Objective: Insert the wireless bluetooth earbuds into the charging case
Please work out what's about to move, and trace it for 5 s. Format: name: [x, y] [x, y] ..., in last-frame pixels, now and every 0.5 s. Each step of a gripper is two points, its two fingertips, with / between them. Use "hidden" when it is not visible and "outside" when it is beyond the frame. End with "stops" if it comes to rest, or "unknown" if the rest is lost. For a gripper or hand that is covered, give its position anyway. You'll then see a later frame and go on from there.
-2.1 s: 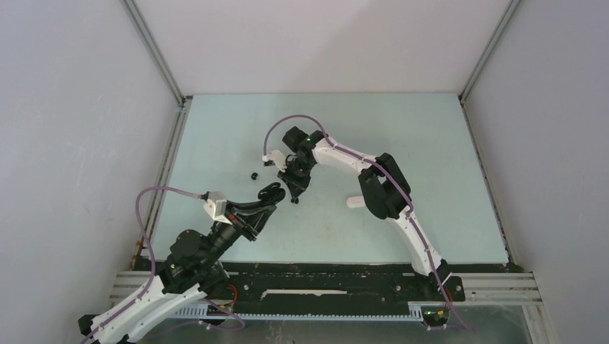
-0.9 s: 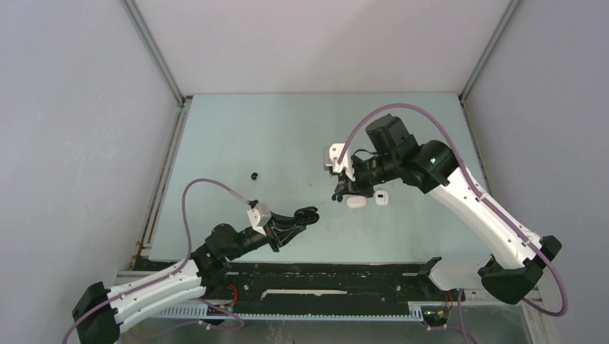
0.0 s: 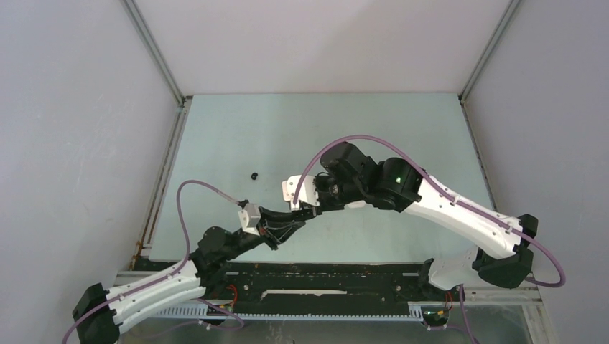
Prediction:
black charging case: [303, 213] hidden hidden hidden hidden hidden hidden hidden hidden [280, 188] [277, 187]
robot's left gripper: [303, 217]/[304, 220] [304, 216]/[305, 219] [303, 215]/[304, 218] [302, 213]/[303, 215] [301, 210]/[302, 212] [300, 210]/[301, 213] [298, 209]/[300, 211] [298, 208]/[300, 210] [296, 207]/[298, 209] [281, 197]/[283, 199] [277, 197]/[279, 199]
robot's right gripper: [311, 200]/[311, 200] [296, 202]/[296, 202] [294, 202]/[294, 202] [292, 203]/[292, 203] [292, 204]/[292, 204] [293, 203]/[293, 203] [291, 204]/[291, 204] [296, 212]/[293, 199] [340, 150]/[344, 140] [294, 165]/[297, 161] [259, 167]/[266, 163]

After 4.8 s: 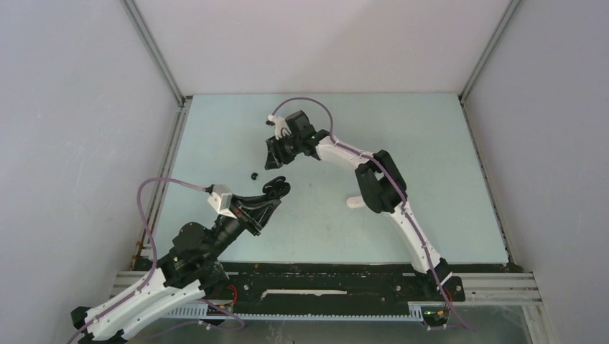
black charging case: [277, 187] [278, 188] [278, 188] [276, 188] [274, 189] [271, 190] [272, 193] [272, 193] [270, 193] [268, 194] [253, 188]
robot's left gripper: [277, 196]/[279, 198] [278, 197]/[280, 199] [277, 197]/[279, 199] [276, 197]/[278, 199] [275, 197]/[277, 199] [273, 199]/[275, 201] [273, 201]/[275, 203] [272, 201]/[274, 203] [271, 201]/[273, 203] [270, 203]/[272, 205] [258, 198]/[260, 199]
robot's right gripper: [266, 167]/[273, 163] [250, 166]/[256, 163] [254, 170]/[259, 167] [250, 176]/[253, 174] [270, 185]/[270, 185] [287, 203]/[289, 202] [263, 178]/[268, 176] [257, 178]/[262, 176] [263, 183]/[263, 183] [288, 210]/[288, 210] [292, 195]/[292, 191]

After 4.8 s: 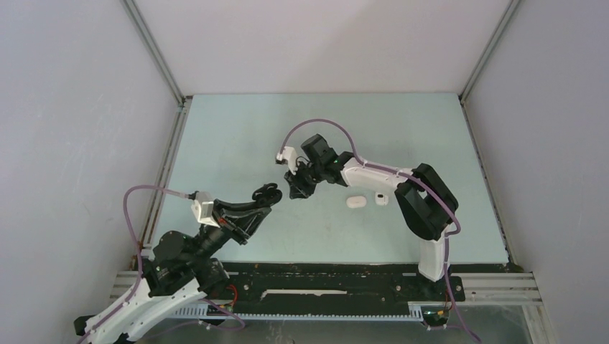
black charging case: [267, 195] [225, 174] [218, 172] stops
robot's left gripper: [268, 203]/[270, 205] [228, 183]/[231, 184] [221, 180]/[224, 180] stops
robot's right gripper: [290, 197]/[291, 193] [281, 193]/[280, 187] [269, 184]/[268, 179] [267, 189]/[266, 185] stops

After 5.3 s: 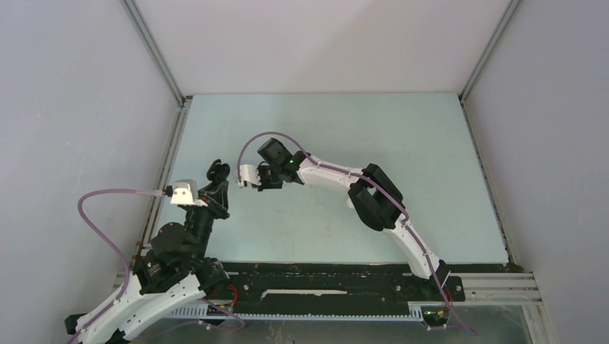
black charging case: [218, 171] [237, 173] [293, 183] [315, 188] [312, 183] [304, 180] [296, 181] [294, 181] [294, 181] [293, 181] [280, 177]
black earbud: hidden hidden [327, 204] hidden hidden hidden hidden hidden hidden hidden [353, 235]
robot's left gripper: [222, 180]/[225, 180] [236, 181]/[239, 181] [302, 196]/[304, 199] [310, 194]/[311, 196] [309, 190]/[311, 193] [299, 189]/[301, 191] [293, 189]/[295, 191] [292, 189]/[294, 191] [293, 189]/[295, 191] [290, 189]/[292, 191] [279, 186]/[282, 187]
robot's right gripper: [264, 185]/[264, 184] [282, 173]/[282, 173] [340, 203]/[340, 203] [370, 204]/[370, 204] [391, 249]/[390, 245] [381, 262]/[378, 259] [382, 267]/[377, 264] [383, 271]/[377, 268] [381, 268]/[377, 266] [359, 244]/[357, 242] [355, 229]/[353, 224]

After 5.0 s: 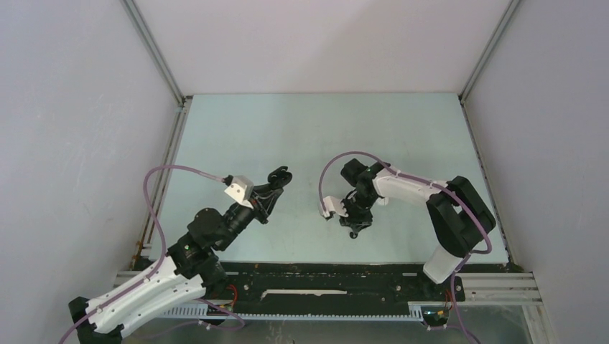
black charging case: [280, 177] [282, 178] [281, 177] [282, 178] [283, 179] [284, 179] [286, 180] [302, 196] [319, 217] [324, 221] [326, 222]
black earbud: [353, 235] hidden hidden hidden hidden hidden hidden [347, 226] [340, 228] [337, 225] hidden
robot's left gripper: [279, 185]/[281, 187] [281, 187]/[283, 188] [280, 186]/[282, 188] [281, 187]/[283, 188] [282, 187]/[284, 189] [282, 187]/[285, 189] [283, 188]/[286, 189] [302, 207]/[304, 209] [315, 224]/[316, 226] [320, 226]/[320, 229] [321, 228]/[322, 231]
robot's right gripper: [355, 231]/[352, 225] [356, 240]/[354, 236] [351, 236]/[350, 232] [351, 236]/[350, 232] [352, 234]/[351, 231] [354, 230]/[354, 229] [352, 223]/[352, 223] [354, 234]/[354, 234] [341, 226]/[341, 226] [337, 225]/[337, 225] [335, 224]/[335, 224]

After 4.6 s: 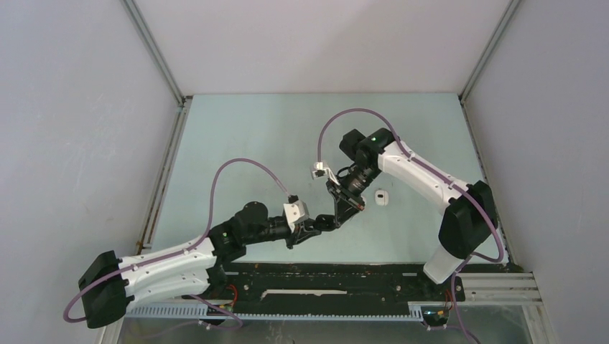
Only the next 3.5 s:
black charging case: [325, 222] [326, 222] [327, 222] [328, 222] [331, 219] [332, 211] stops
robot's left gripper: [320, 227]/[321, 230] [322, 227]/[322, 230] [322, 227]/[322, 230] [322, 227]/[322, 230] [325, 224]/[326, 227] [325, 212]/[327, 214] [328, 209]/[330, 210] [316, 212]/[330, 211]
robot's right gripper: [336, 225]/[336, 225] [334, 224]/[334, 224] [332, 223]/[332, 223] [344, 219]/[343, 215] [343, 223]/[340, 207] [356, 222]/[358, 197] [408, 174]/[429, 171] [409, 173]/[430, 170]

